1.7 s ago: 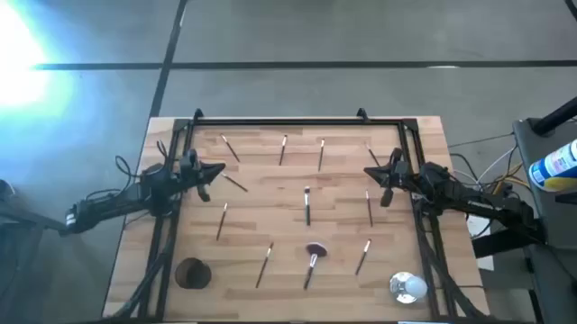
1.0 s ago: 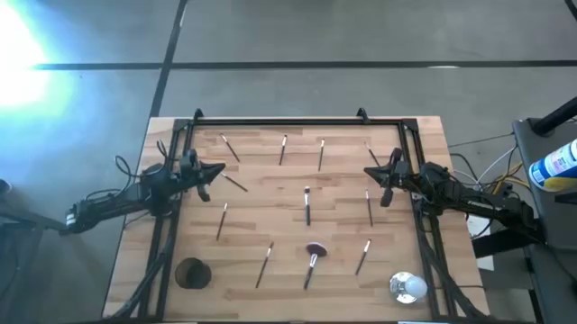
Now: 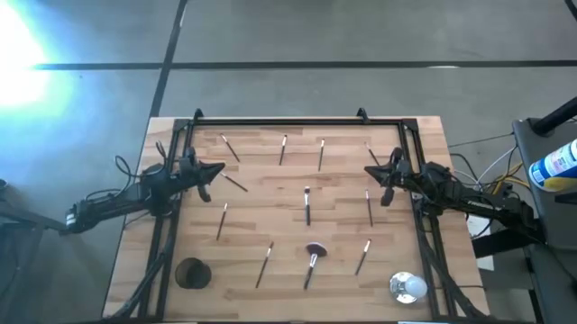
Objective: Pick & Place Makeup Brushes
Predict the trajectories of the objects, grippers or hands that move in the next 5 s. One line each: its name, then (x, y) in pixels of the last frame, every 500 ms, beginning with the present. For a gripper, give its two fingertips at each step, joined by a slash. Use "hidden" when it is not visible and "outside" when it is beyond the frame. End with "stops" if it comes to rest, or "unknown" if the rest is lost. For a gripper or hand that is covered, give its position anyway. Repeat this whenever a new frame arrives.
thin black makeup brush: (222, 221) (222, 221) (222, 221) (222, 221) (222, 221) (224, 219) (228, 214) (233, 210) (251, 209) (265, 219) (259, 232)
robot's left gripper: (227, 167)/(227, 167) (226, 163)/(226, 163) (234, 162)/(234, 162) (241, 186)/(241, 186) (226, 204)/(232, 206) (225, 204)/(231, 206) (222, 206)/(224, 206) (236, 194)/(236, 194) (266, 183)/(266, 183) (260, 203)/(260, 203) (253, 225)/(253, 225)

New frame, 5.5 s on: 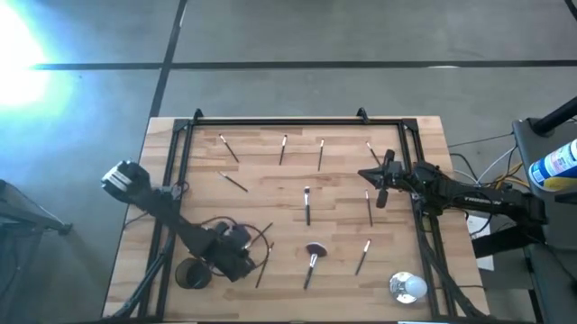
thin black makeup brush: (258, 236) (258, 236) (265, 223) (289, 216) (299, 214) (299, 214) (299, 214) (298, 214) (309, 200) (298, 190) (297, 190)
robot's left gripper: (244, 246)/(249, 252) (241, 245)/(244, 248) (249, 234)/(249, 234) (274, 223)/(274, 223) (281, 220)/(281, 220) (282, 220)/(282, 220) (282, 220)/(282, 220) (280, 214)/(281, 216) (276, 205)/(277, 209) (286, 187)/(287, 192) (294, 186)/(295, 189)
robot's right gripper: (358, 173)/(358, 173) (357, 173)/(357, 172) (357, 175)/(357, 175) (350, 185)/(350, 183) (329, 203)/(328, 195) (316, 213)/(313, 205) (311, 219)/(310, 214) (311, 214)/(311, 214) (308, 203)/(308, 203) (300, 194)/(300, 194) (299, 194)/(298, 194)

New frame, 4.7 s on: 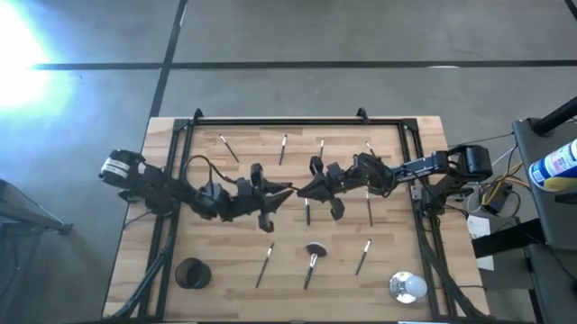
thin black makeup brush: (298, 190) (297, 191) (261, 213) (222, 260) (206, 265) hidden hidden hidden (195, 274) stops
robot's left gripper: (292, 185)/(293, 190) (292, 187)/(292, 188) (264, 211)/(264, 212) (228, 250)/(228, 251) (209, 256)/(210, 257) (202, 253)/(203, 254) (202, 254)/(205, 257) (204, 256)/(208, 261) (224, 232)/(224, 232) (250, 222)/(250, 222) (256, 185)/(256, 185)
robot's right gripper: (298, 193)/(298, 193) (298, 196)/(298, 194) (307, 199)/(305, 196) (308, 196)/(308, 196) (307, 193)/(307, 193) (306, 192)/(306, 192) (306, 191)/(306, 191) (305, 191)/(305, 191) (305, 191)/(305, 191) (304, 190)/(304, 189) (307, 181)/(307, 181)

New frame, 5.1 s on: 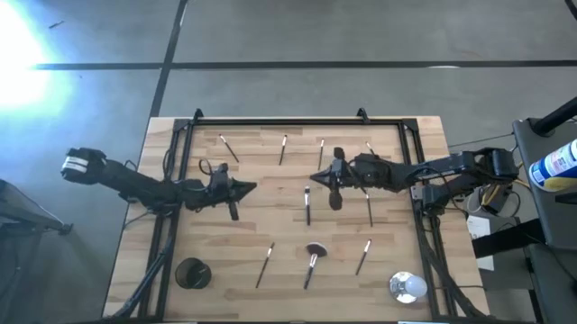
thin black makeup brush: (369, 208) (369, 208) (369, 208) (369, 208) (364, 204) (347, 190) (325, 188) (312, 191) (304, 194) (294, 196) (261, 217)
robot's left gripper: (257, 185)/(257, 185) (260, 188)/(260, 188) (261, 188)/(261, 188) (261, 188)/(261, 188) (261, 189)/(261, 189) (264, 186)/(264, 186) (291, 187)/(292, 193) (307, 184)/(308, 191) (312, 187)/(313, 191) (303, 189)/(303, 189) (265, 212)/(265, 212)
robot's right gripper: (311, 177)/(311, 177) (332, 177)/(333, 176) (364, 189)/(371, 186) (365, 192)/(369, 190) (366, 191)/(366, 191) (342, 177)/(342, 177) (319, 174)/(319, 174) (312, 183)/(312, 183) (310, 185)/(310, 185) (314, 187)/(313, 182) (320, 184)/(320, 184)

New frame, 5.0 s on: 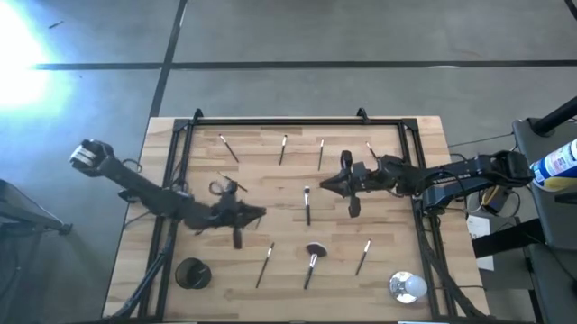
thin black makeup brush: (261, 217) (222, 239) (208, 256) (204, 261) (202, 266) (199, 270) stops
robot's left gripper: (265, 212)/(265, 212) (222, 233)/(222, 234) (213, 254)/(213, 255) (206, 258)/(206, 258) (209, 262)/(209, 262) (208, 261)/(208, 267) (224, 211)/(226, 213) (238, 169)/(238, 169) (223, 141)/(225, 141) (220, 134)/(225, 134) (218, 139)/(223, 138)
robot's right gripper: (320, 184)/(320, 184) (319, 183)/(319, 183) (319, 181)/(319, 181) (319, 179)/(319, 179) (319, 178)/(319, 177) (319, 178)/(319, 178) (322, 188)/(322, 187) (333, 185)/(333, 185) stops

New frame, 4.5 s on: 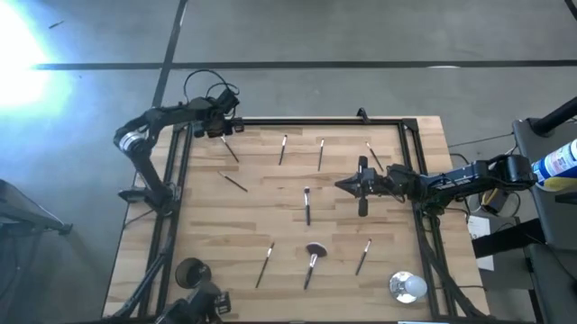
thin black makeup brush: (230, 148) (225, 149) (221, 151) (246, 149) (282, 168) (300, 174) (305, 177) (308, 179) (309, 184) (304, 185) (293, 187)
robot's left gripper: (220, 134)/(225, 133) (218, 138)/(223, 138) (221, 135)/(222, 135) (248, 129)/(248, 129) (280, 155)/(280, 155) (301, 161)/(301, 161) (301, 162)/(301, 162) (301, 168)/(303, 174) (309, 170)/(309, 178) (315, 172)/(315, 173) (303, 173)/(303, 174)
robot's right gripper: (335, 184)/(335, 184) (335, 185)/(335, 185) (335, 185)/(335, 185) (335, 186)/(335, 186) (325, 190)/(325, 188) (301, 188)/(300, 179) (297, 182)/(297, 181) (302, 182)/(302, 182) (302, 187)/(302, 187) (302, 188)/(302, 188) (314, 192)/(313, 187)

